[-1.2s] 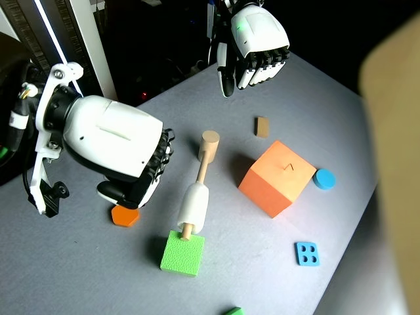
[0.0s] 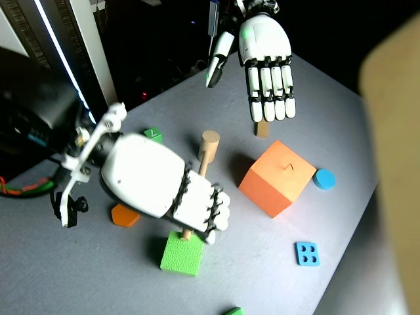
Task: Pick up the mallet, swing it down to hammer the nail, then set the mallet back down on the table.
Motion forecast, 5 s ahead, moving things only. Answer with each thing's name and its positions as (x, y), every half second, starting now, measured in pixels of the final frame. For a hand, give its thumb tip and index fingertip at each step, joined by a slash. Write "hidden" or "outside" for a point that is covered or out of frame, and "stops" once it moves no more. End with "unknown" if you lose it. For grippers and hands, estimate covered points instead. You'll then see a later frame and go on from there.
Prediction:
wooden mallet with white grip: (198, 186) (198, 186) (198, 186) (198, 186) (198, 186) (195, 186) (186, 187) (182, 182) (201, 173) (246, 182) (260, 190)
left robot hand: (176, 220)/(209, 241) (190, 223)/(217, 242) (198, 220)/(223, 240) (203, 217)/(228, 237) (203, 217)/(227, 234) (197, 218)/(212, 234) (181, 221)/(183, 235) (170, 224)/(163, 236) (183, 228)/(173, 239) (227, 234)/(217, 245) (242, 240)/(231, 250)
right robot hand: (209, 86)/(257, 120) (216, 99)/(261, 134) (221, 109)/(266, 144) (225, 116)/(270, 151) (227, 120)/(272, 154) stops

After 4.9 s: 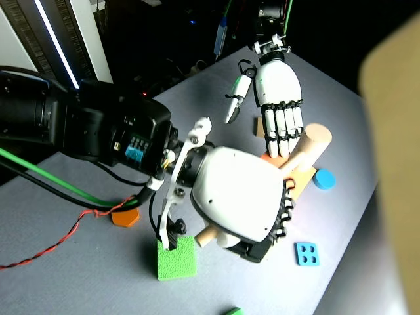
wooden mallet with white grip: (262, 188) (250, 195) (224, 193) (177, 177) (180, 176) (192, 164) (195, 162) (195, 165) (201, 182) (211, 186) (211, 186)
left robot hand: (244, 239)/(233, 249) (232, 243)/(221, 253) (207, 242)/(196, 253) (163, 233)/(152, 245) (177, 220)/(166, 230) (192, 200)/(185, 208) (197, 195)/(191, 202) (196, 188)/(205, 200) (200, 180)/(234, 193) (192, 178)/(229, 182) (160, 199)/(184, 194)
right robot hand: (228, 123)/(274, 156) (227, 123)/(274, 156) (227, 123)/(274, 156) (227, 123)/(274, 157) (230, 124)/(279, 159) (233, 115)/(284, 152) (225, 103)/(275, 143) (216, 95)/(263, 136) (211, 93)/(258, 135) (211, 93)/(256, 133) (215, 98)/(251, 119)

